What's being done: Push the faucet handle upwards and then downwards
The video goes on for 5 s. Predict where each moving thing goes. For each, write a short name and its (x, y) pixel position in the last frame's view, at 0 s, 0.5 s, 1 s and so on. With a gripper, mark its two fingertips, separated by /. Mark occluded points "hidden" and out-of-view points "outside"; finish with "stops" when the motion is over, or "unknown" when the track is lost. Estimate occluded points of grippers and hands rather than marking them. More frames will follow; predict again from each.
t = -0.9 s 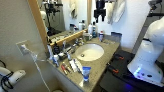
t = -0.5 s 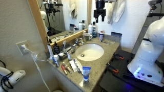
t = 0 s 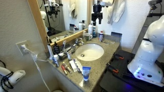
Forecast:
gripper: (99, 24)/(95, 26) (93, 28)/(89, 30) (88, 33)/(85, 35) (85, 36)/(82, 38) (84, 37)/(80, 39) (82, 37)/(79, 39) (81, 39)/(79, 40) (81, 39)/(80, 40) (80, 39)/(80, 40) (78, 37)/(77, 38) (78, 37)/(77, 38)

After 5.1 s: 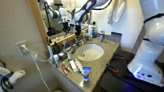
gripper: (78, 37)/(77, 38) (78, 37)/(77, 38) (78, 37)/(77, 38) (79, 37)/(78, 38) (80, 38)/(79, 39) (80, 39)/(79, 40) (80, 39)/(79, 40) (81, 39)/(80, 40) (86, 42)/(83, 43) (86, 35)/(83, 37) (87, 29)/(83, 31)

